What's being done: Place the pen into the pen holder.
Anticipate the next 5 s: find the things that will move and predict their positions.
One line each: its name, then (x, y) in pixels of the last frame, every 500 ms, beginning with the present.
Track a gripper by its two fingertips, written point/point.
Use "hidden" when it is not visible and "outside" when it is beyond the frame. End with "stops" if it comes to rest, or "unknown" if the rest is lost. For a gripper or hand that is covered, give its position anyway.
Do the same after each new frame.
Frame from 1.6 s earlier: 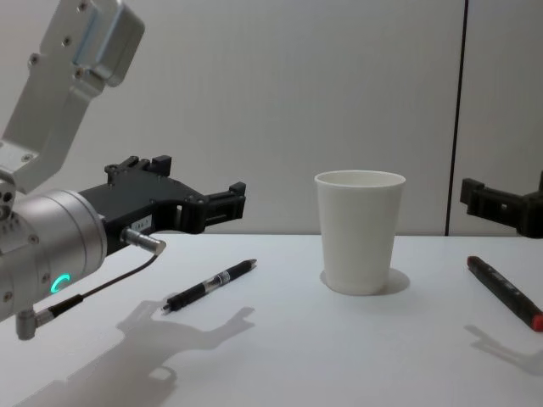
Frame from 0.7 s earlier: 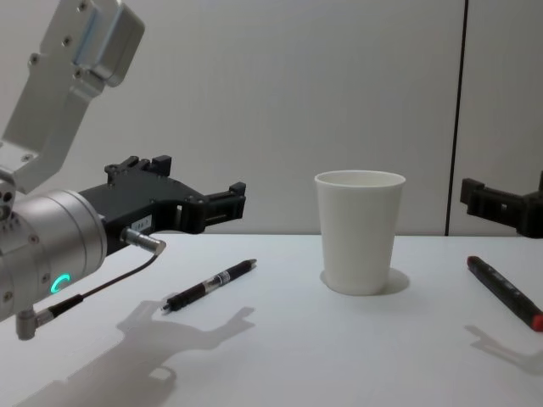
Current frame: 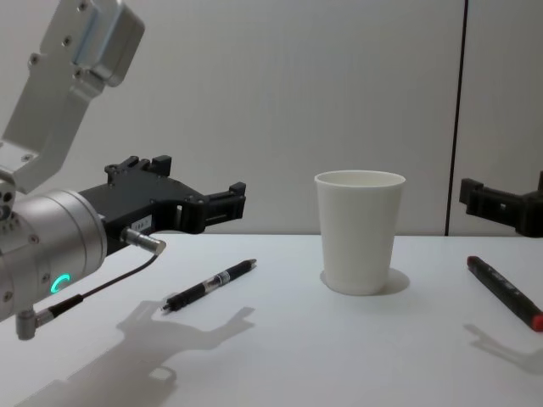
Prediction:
right gripper: (467, 195)/(541, 187) (475, 191)/(541, 189) (474, 196)/(539, 195) (458, 212)/(531, 208) (442, 228)/(522, 221) (446, 250)/(525, 240) (450, 268)/(529, 258) (451, 272)/(523, 267) (451, 274)/(514, 273) (455, 274)/(508, 275) (460, 274)/(501, 275)

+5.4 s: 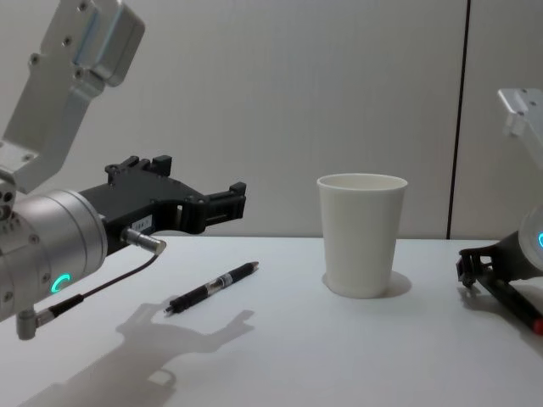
black marker with red ends: (506, 293) (506, 293) (505, 296) (505, 296) (499, 284) (496, 215) (495, 137) (463, 122) (420, 109) (382, 93) (360, 107)
right gripper: (463, 275)/(496, 275) (467, 276)/(491, 275) (471, 276)/(488, 274) (471, 276)/(488, 274) (467, 262)/(484, 261) (465, 186)/(484, 186) (468, 108)/(488, 107) (438, 94)/(458, 94) (394, 82)/(414, 80) (356, 67)/(377, 65) (335, 83)/(357, 81)

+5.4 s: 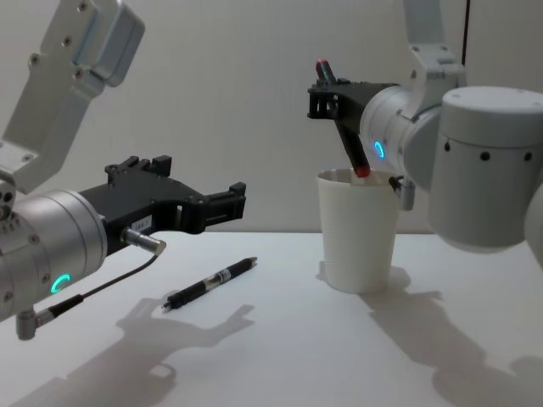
black marker with red ends: (343, 118) (350, 128) (353, 145) (352, 154) (346, 186) (344, 193) stops
right gripper: (319, 96)/(342, 93) (325, 108)/(348, 105) (329, 125)/(352, 122) (328, 135)/(351, 132) (318, 138)/(359, 132) (304, 140)/(371, 132) (343, 122)/(415, 114) (395, 99)/(467, 93) (425, 104)/(496, 96) (449, 116)/(520, 107) (461, 139)/(533, 130)

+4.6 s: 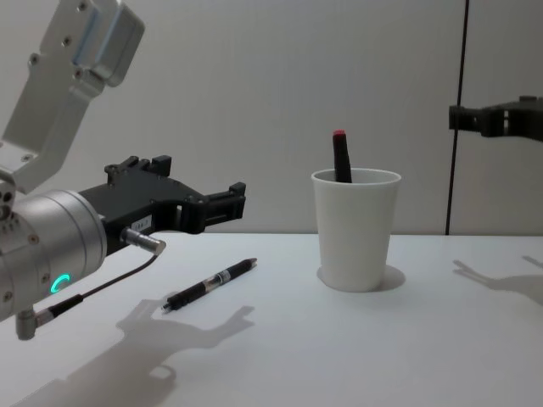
left gripper: (163, 172)/(238, 200) (163, 172)/(238, 200) (163, 172)/(238, 200) (166, 183)/(240, 213) (158, 208)/(228, 235) (150, 232)/(216, 258) (155, 252)/(219, 276) (159, 271)/(221, 295) (160, 276)/(221, 298) (159, 278)/(221, 298) (165, 265)/(228, 283)
right gripper: (454, 118)/(525, 109) (462, 144)/(535, 135) (466, 171)/(541, 161) (467, 192)/(541, 183) stops

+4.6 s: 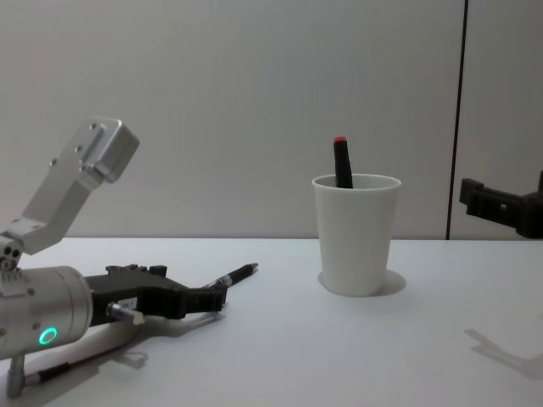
left gripper: (159, 278)/(221, 298) (167, 262)/(230, 279) (173, 252)/(236, 265) (169, 263)/(230, 278) (165, 275)/(224, 290) (162, 284)/(217, 300) (164, 284)/(208, 297) (168, 285)/(205, 296) (172, 287)/(202, 296) (176, 288)/(199, 295) (180, 289)/(196, 294)

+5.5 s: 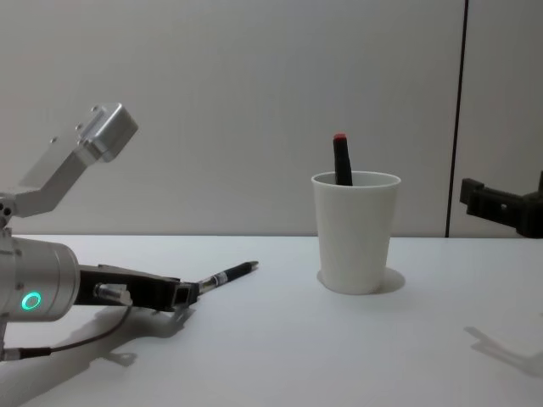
black ballpoint pen: (205, 285) (202, 284) (197, 275) (189, 260) (181, 245) (192, 196) (207, 137) (231, 81) (290, 34) (318, 12) (326, 7)
left gripper: (183, 290)/(193, 293) (184, 290)/(192, 293) (179, 282)/(187, 285) (172, 268)/(180, 271) (164, 255)/(172, 257) (171, 206)/(182, 210) (182, 149)/(196, 155) (202, 94)/(219, 101) (258, 48)/(277, 56) (285, 26)/(304, 34) (293, 21)/(312, 29)
right gripper: (467, 195)/(541, 187) (467, 195)/(541, 187) (467, 195)/(541, 187) (467, 195)/(541, 187) (467, 195)/(541, 187) (467, 195)/(541, 187) (467, 195)/(541, 187) (463, 194)/(539, 187) (443, 190)/(517, 190) (419, 160)/(488, 173) (393, 114)/(453, 144)

